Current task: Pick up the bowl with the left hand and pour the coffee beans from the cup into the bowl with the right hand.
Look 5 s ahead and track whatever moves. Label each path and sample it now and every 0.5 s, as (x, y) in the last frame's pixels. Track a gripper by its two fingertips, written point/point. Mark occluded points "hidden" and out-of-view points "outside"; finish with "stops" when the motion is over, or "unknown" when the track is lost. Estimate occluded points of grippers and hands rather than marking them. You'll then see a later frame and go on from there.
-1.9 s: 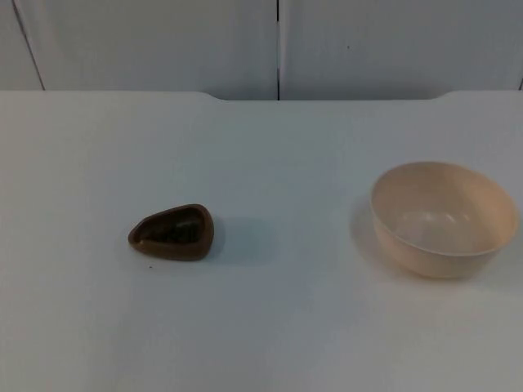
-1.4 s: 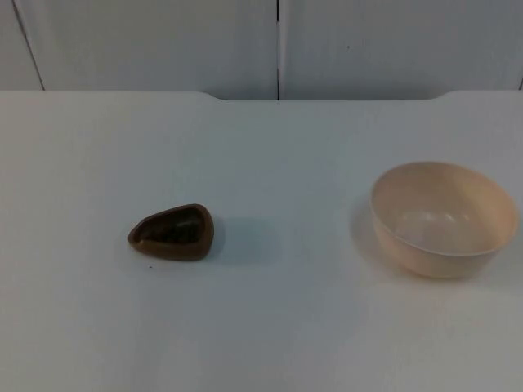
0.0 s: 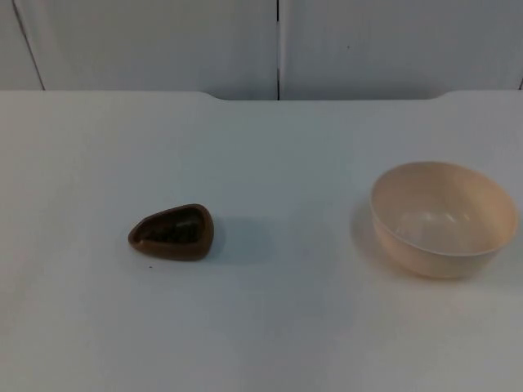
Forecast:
robot's left gripper: outside outside (19, 39)/(110, 15) (166, 89)/(256, 79) (262, 78)/(353, 65) (298, 119)/(385, 104) (343, 150)/(428, 143) (333, 190)/(414, 185) (330, 213)/(407, 201) (330, 222)/(404, 210) (338, 225)/(396, 215)

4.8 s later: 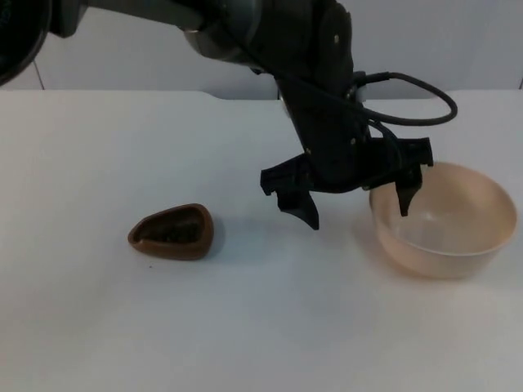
beige bowl: (444, 220) (444, 220) (431, 218) (428, 205) (425, 191) (375, 197) (280, 192) (258, 223) (257, 263) (255, 303) (256, 312)
robot's left gripper: (334, 224)/(401, 213) (343, 224)/(391, 216) (368, 223)/(369, 223) (355, 197)/(356, 197) (351, 174)/(352, 174) (302, 201)/(303, 201) (202, 196)/(203, 196) (114, 246)/(115, 245) (134, 265)/(136, 265) (170, 305)/(171, 305) (177, 310)/(178, 310)

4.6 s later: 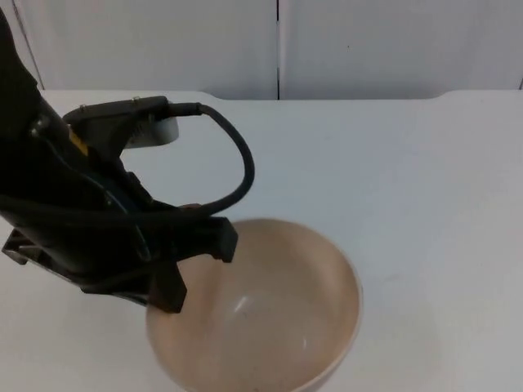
beige bowl: (255, 311) (257, 312) (251, 311) (234, 305) (217, 299) (209, 297) (206, 298) (194, 309) (178, 317) (173, 306) (170, 299)
robot's left gripper: (172, 304)/(173, 304) (177, 310)/(178, 310) (152, 304)/(154, 304) (136, 297)/(137, 297) (130, 294)/(131, 294) (129, 295)/(130, 294) (127, 294)/(128, 294) (122, 299)/(123, 299) (71, 344)/(72, 344) (81, 306)/(83, 306) (86, 301)/(88, 301)
robot's right gripper: outside outside outside outside (281, 27)/(359, 30) (224, 125)/(300, 122) (205, 178)/(280, 180) (191, 195)/(261, 197) (203, 206)/(273, 200) (194, 208)/(262, 207) (208, 230)/(250, 229)

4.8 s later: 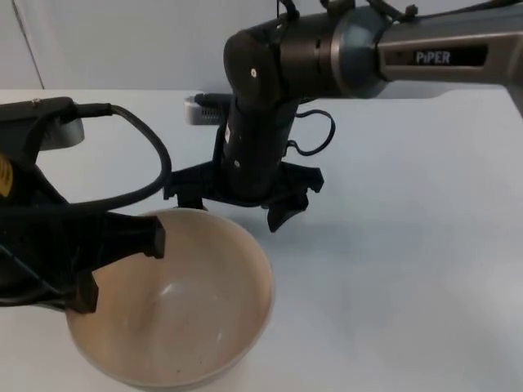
beige bowl: (170, 300) (171, 298) (172, 297) (174, 296) (176, 294) (177, 293) (177, 293) (195, 274) (233, 256) (310, 272) (316, 269)
brown teardrop-shaped cup: hidden hidden hidden hidden hidden hidden (252, 181) (285, 108) (318, 35) (423, 0) (452, 56)
robot's left gripper: (85, 302)/(87, 302) (87, 301)/(88, 301) (88, 300)/(89, 300) (89, 299)/(91, 298) (91, 298)/(92, 297) (92, 296)/(93, 296) (92, 296)/(94, 296) (90, 298)/(91, 298) (143, 259)/(144, 258) (234, 268)/(235, 268) (235, 259)/(237, 259)
robot's right gripper: (203, 230)/(257, 229) (213, 227)/(239, 226) (216, 222)/(241, 218) (209, 215)/(231, 206) (215, 211)/(224, 207) (219, 210)/(222, 208) (268, 181)/(270, 180) (301, 112)/(304, 110) outside outside (488, 38)/(491, 35)

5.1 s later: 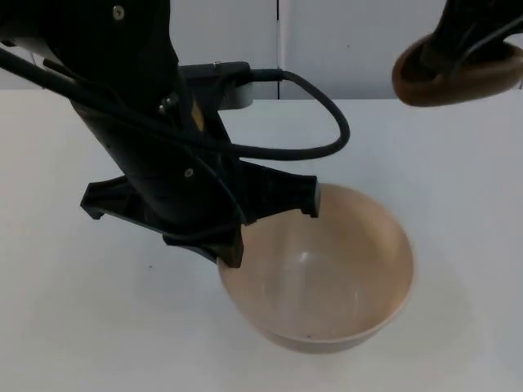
brown teardrop-shaped cup: (459, 69) (415, 8) (417, 0) (416, 0) hidden (363, 0) (368, 0) (353, 0) (342, 0) (338, 0) (342, 19)
coffee beans: hidden hidden hidden hidden hidden hidden (364, 13) (329, 219) (311, 320) (311, 317) (313, 315)
robot's right gripper: (475, 48)/(478, 44) outside outside outside outside outside outside outside outside outside outside

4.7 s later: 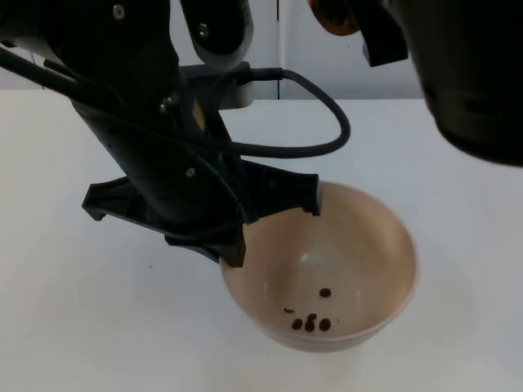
beige bowl: (320, 265) (321, 264) (322, 263) (323, 262) (324, 261) (323, 262) (322, 263) (293, 244) (235, 229) (213, 248) (214, 247)
brown teardrop-shaped cup: (337, 0) (345, 32) (349, 51) (370, 59) (409, 99) (440, 134) (503, 117) (520, 115) (508, 129) (462, 205) (425, 260)
coffee beans: (311, 315) (313, 314) (315, 313) (317, 310) (317, 310) (316, 310) (315, 311) (289, 290) (234, 272) (213, 287) (214, 286)
robot's left gripper: (238, 259)/(239, 259) (239, 259)/(240, 259) (241, 257)/(242, 257) (241, 258)/(242, 258) (242, 256)/(244, 256) (242, 256)/(243, 256) (240, 257)/(241, 257) (226, 247)/(227, 247) (154, 227)/(155, 227) (150, 252)/(151, 252) (152, 249)/(153, 249)
robot's right gripper: outside outside outside outside (449, 55)/(451, 49) (464, 118)/(466, 112) outside outside outside (476, 202)/(479, 200) (448, 259)/(451, 257)

